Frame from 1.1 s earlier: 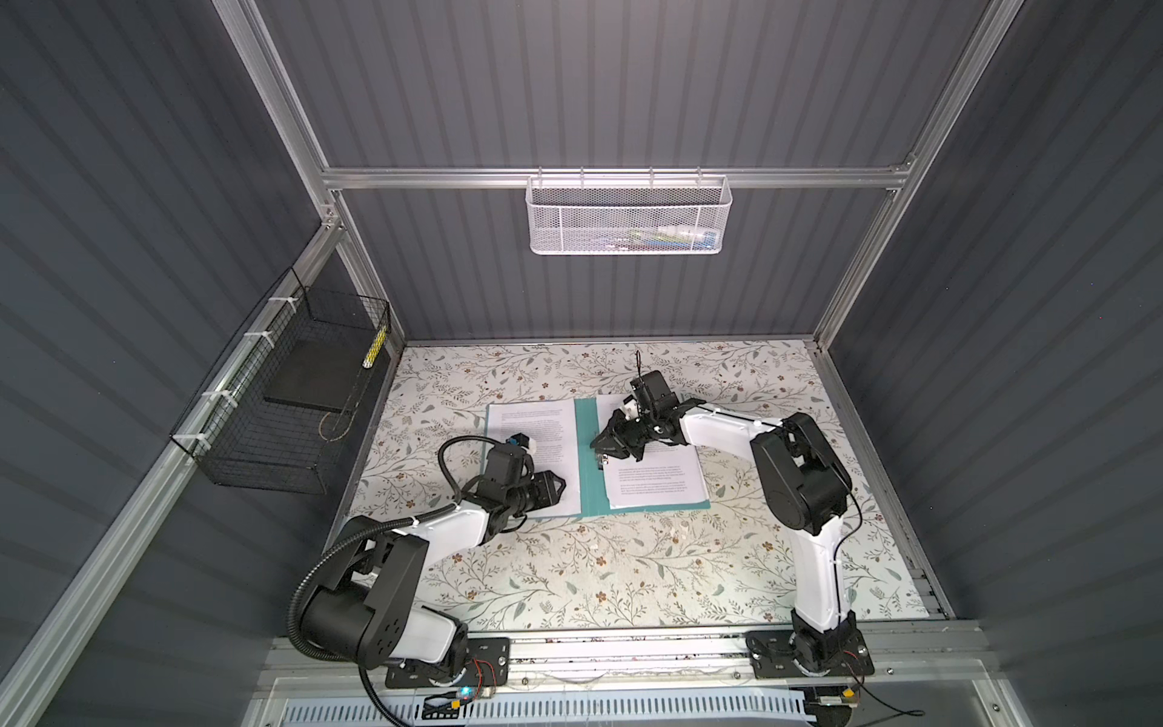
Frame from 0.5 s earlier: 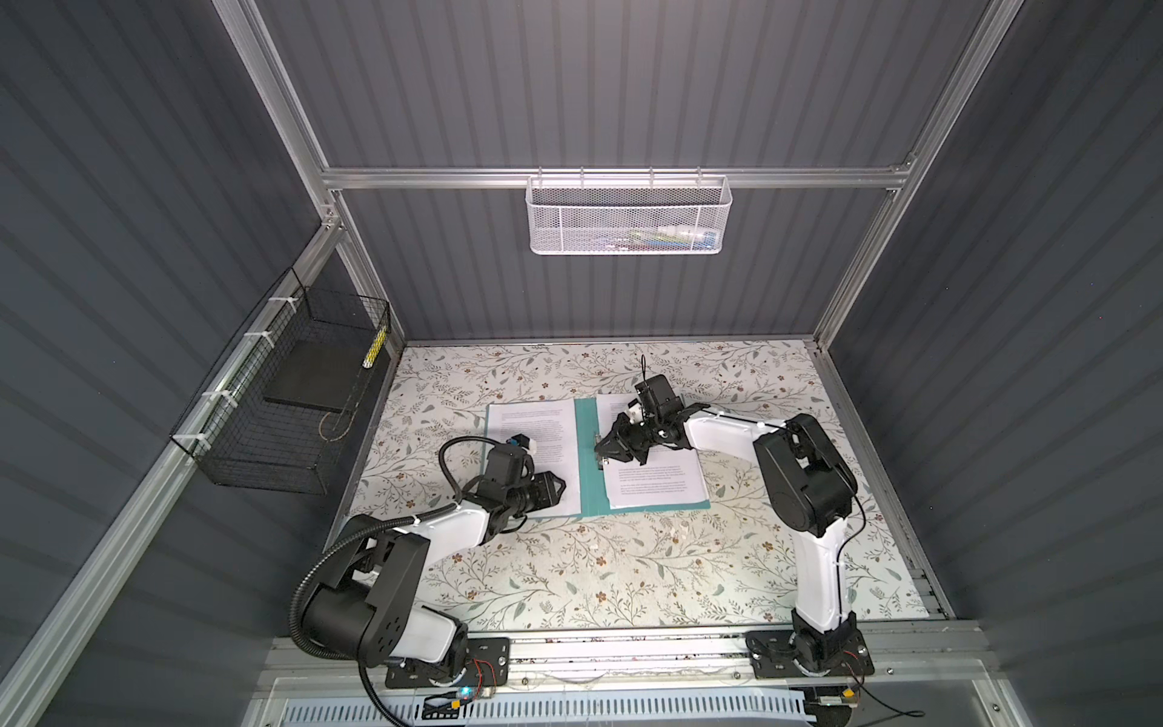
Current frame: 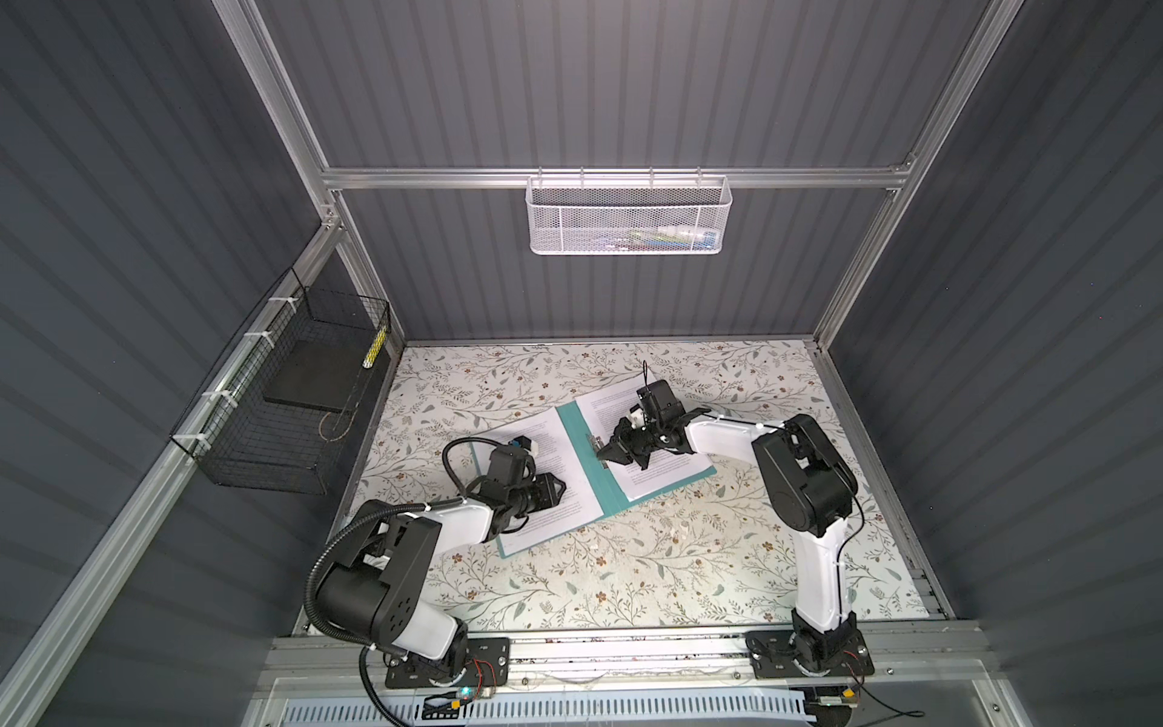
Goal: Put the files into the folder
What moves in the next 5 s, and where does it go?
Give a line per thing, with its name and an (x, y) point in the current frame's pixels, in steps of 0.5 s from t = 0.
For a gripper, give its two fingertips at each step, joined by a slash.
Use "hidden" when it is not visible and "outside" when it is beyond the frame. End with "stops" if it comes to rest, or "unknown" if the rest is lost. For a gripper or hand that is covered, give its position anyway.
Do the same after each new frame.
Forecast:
printed white paper sheet: (642, 436) (648, 439) (652, 442) (651, 441) (647, 438) (649, 445) (656, 456) stops
left gripper: (565, 483)/(560, 498) (567, 479)/(561, 495) (569, 476)/(561, 493) (568, 475)/(560, 492) (563, 472)/(556, 488) (566, 470)/(558, 486) (565, 457)/(558, 474) (534, 434)/(534, 453) (503, 434)/(509, 454) (507, 449)/(514, 469) (504, 459)/(514, 478)
right gripper: (598, 453)/(607, 460) (603, 457)/(612, 464) (607, 460)/(616, 467) (607, 461)/(615, 467) (599, 458)/(608, 466) (598, 463)/(607, 471) (604, 461)/(613, 472) (641, 438)/(652, 451) (703, 425)/(712, 434) (686, 434)/(708, 448) (677, 436)/(704, 452)

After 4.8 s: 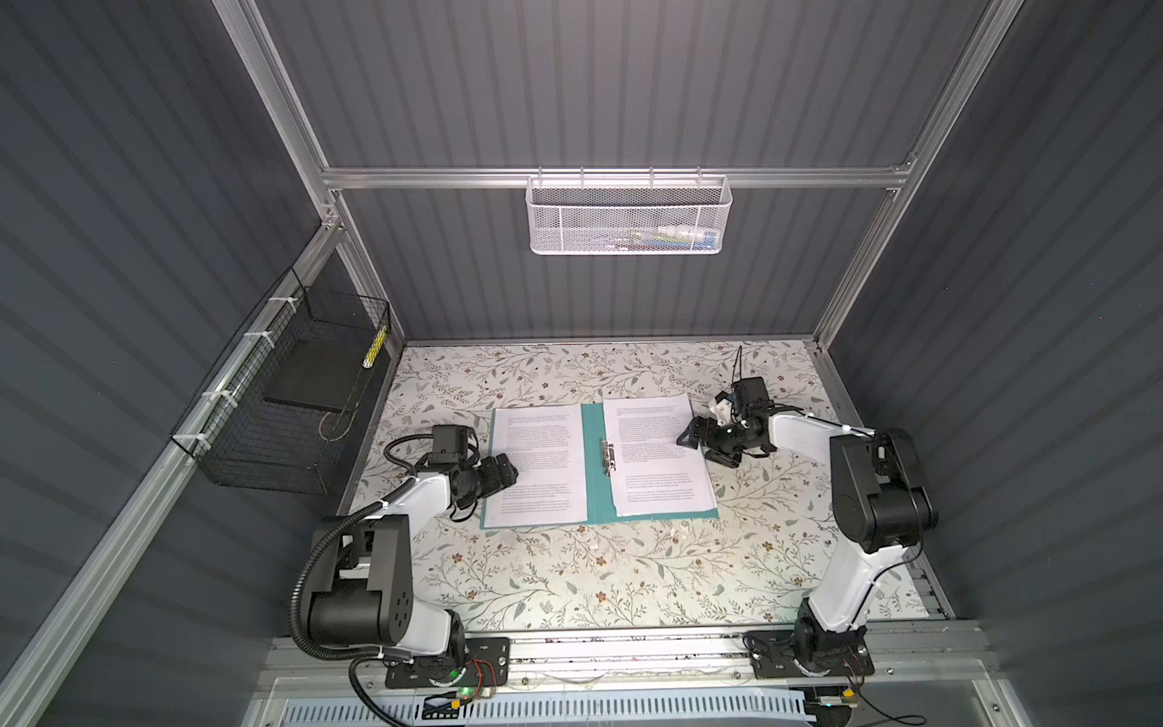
teal folder: (600, 463) (602, 458) (592, 451) (594, 449) (606, 448) (619, 446) (624, 450) stops
printed white paper sheet: (538, 465) (540, 463) (531, 447) (533, 443) (551, 436) hidden hidden hidden hidden hidden hidden
printed white paper sheet: (658, 456) (658, 447) (647, 447) (642, 450) (636, 451) (634, 453) hidden hidden hidden hidden hidden
left gripper: (509, 458)/(518, 478) (498, 462)/(509, 478) (507, 445)/(525, 456) (515, 432)/(537, 445) (551, 414)/(573, 428) (608, 409)/(627, 425) (650, 415)/(665, 433) (624, 438)/(630, 461) (559, 461)/(541, 489) (496, 450)/(430, 466) (496, 453)/(436, 462)
right gripper: (676, 440)/(705, 456) (680, 431)/(703, 445) (671, 433)/(696, 449) (668, 434)/(692, 450) (666, 435)/(688, 453) (667, 442)/(688, 460) (689, 447)/(710, 468) (706, 439)/(721, 458) (717, 426)/(722, 445) (754, 428)/(748, 454) (767, 418)/(760, 443)

